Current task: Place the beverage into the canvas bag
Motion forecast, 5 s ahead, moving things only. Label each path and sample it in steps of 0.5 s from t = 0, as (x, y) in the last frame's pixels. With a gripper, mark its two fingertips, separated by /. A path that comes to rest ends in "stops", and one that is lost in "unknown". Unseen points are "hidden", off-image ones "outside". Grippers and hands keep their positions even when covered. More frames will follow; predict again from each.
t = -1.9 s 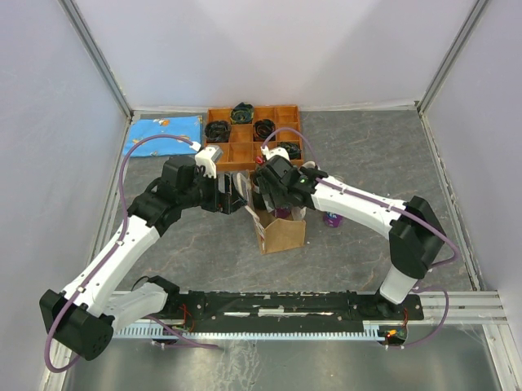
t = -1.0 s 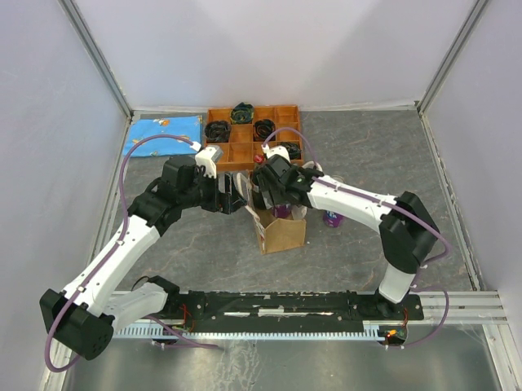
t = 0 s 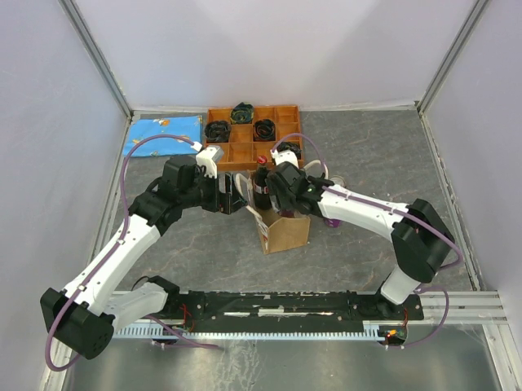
robot's right gripper: (278, 201)/(298, 195) (277, 197)/(296, 191) (276, 198)/(295, 192) (273, 196)/(292, 190) (269, 195)/(293, 187) (270, 187)/(295, 179) (273, 159)/(300, 154) (338, 133)/(366, 137) (326, 175)/(352, 178) (327, 190)/(345, 191) (330, 185)/(350, 186)

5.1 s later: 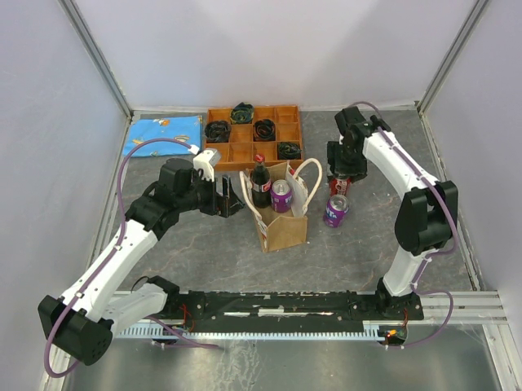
red cola can: (339, 183) (333, 148) (302, 132) (271, 176) (269, 193) (270, 204) (269, 207) (267, 207) stops
robot's right gripper: (331, 180)/(350, 181) (331, 131)/(352, 133) (298, 128)/(318, 128) (271, 177)/(291, 172) (264, 194)/(283, 188) (263, 203)/(282, 196) (259, 204)/(277, 197) (257, 201)/(275, 195) (256, 201)/(273, 194) (255, 201)/(272, 195) (249, 201)/(269, 193)

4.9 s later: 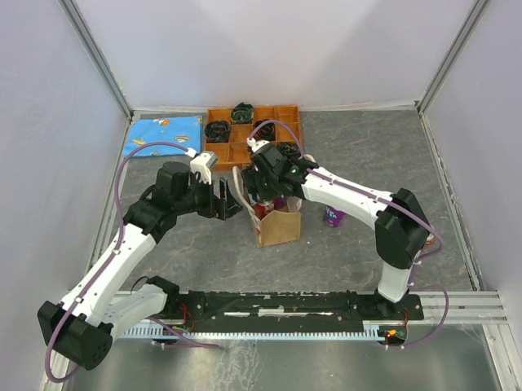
purple soda can: (335, 211) (335, 211) (335, 211) (335, 211) (335, 211) (335, 211) (337, 210) (330, 154) (312, 158) (292, 191) (289, 196)
robot's right gripper: (251, 200)/(271, 193) (249, 201)/(269, 193) (261, 202)/(282, 194) (284, 155)/(309, 151) (336, 179)/(363, 180) (328, 207)/(353, 207) (328, 210)/(349, 210) (324, 150)/(346, 151) (289, 131)/(310, 129) (284, 192)/(304, 185) (280, 196)/(300, 189)

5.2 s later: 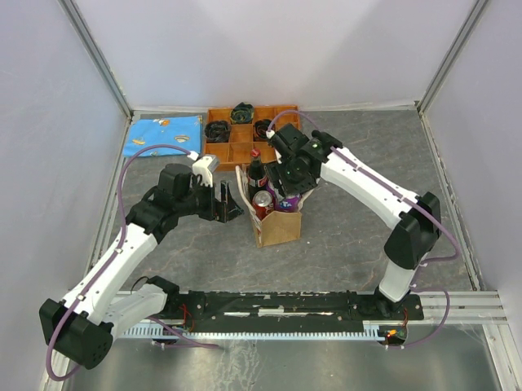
purple soda can: (288, 198) (286, 202) (285, 206) (285, 208) (284, 211) (283, 212) (283, 212) (283, 212) (283, 212) (283, 212) hidden
robot's left gripper: (224, 206)/(242, 211) (224, 208)/(242, 212) (224, 208)/(242, 212) (224, 208)/(242, 212) (222, 206)/(241, 211) (225, 163)/(244, 174) (258, 190)/(271, 213) (257, 205)/(268, 228) (260, 203)/(271, 227) (269, 196)/(280, 220) (267, 210)/(277, 234)
robot's right gripper: (279, 200)/(299, 193) (277, 204)/(296, 196) (278, 210)/(296, 202) (278, 207)/(297, 198) (276, 200)/(299, 190) (272, 157)/(298, 149) (337, 147)/(366, 148) (359, 166)/(389, 170) (365, 169)/(395, 175) stops

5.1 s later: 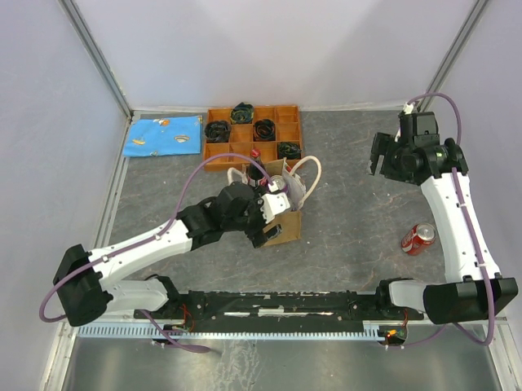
red cola can: (418, 239) (418, 239) (418, 239) (418, 239) (418, 239) (418, 239) (415, 238) (409, 235) (395, 223) (391, 218) (391, 218)
robot's left gripper: (267, 211)/(277, 235) (270, 222)/(277, 248) (269, 225)/(275, 251) (268, 225)/(274, 252) stops
robot's right gripper: (369, 171)/(397, 177) (382, 175)/(411, 184) (391, 182)/(419, 192) (406, 205)/(436, 216) (409, 220)/(441, 231) (410, 224)/(440, 235) (405, 225)/(434, 237) (403, 226)/(424, 236) (385, 212)/(408, 220) (379, 204)/(404, 214) (382, 207)/(407, 216)

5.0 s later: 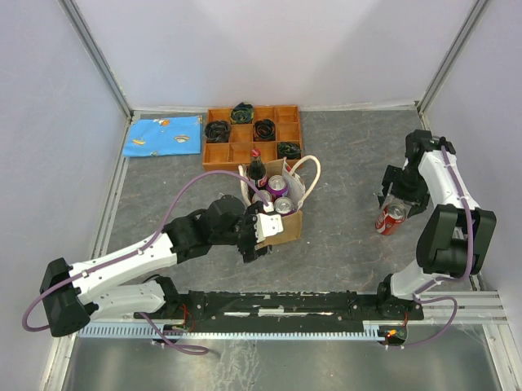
red cola can: (391, 218) (391, 218) (391, 219) (393, 197) (380, 161) (334, 154) (276, 182) (267, 193) (264, 204) (270, 207) (270, 211)
robot's left gripper: (266, 224)/(271, 251) (265, 225)/(270, 252) (265, 224)/(270, 251) (260, 223)/(265, 250) (251, 222)/(256, 250) (236, 224)/(244, 250) (218, 211)/(233, 234) stops
robot's right gripper: (381, 207)/(407, 216) (382, 213)/(406, 221) (384, 216)/(403, 222) (385, 192)/(405, 199) (377, 155)/(398, 162) (333, 148)/(353, 153) (269, 176)/(289, 174) (264, 185)/(284, 180) (258, 206)/(277, 198) (261, 216)/(279, 207) (260, 222)/(278, 213)

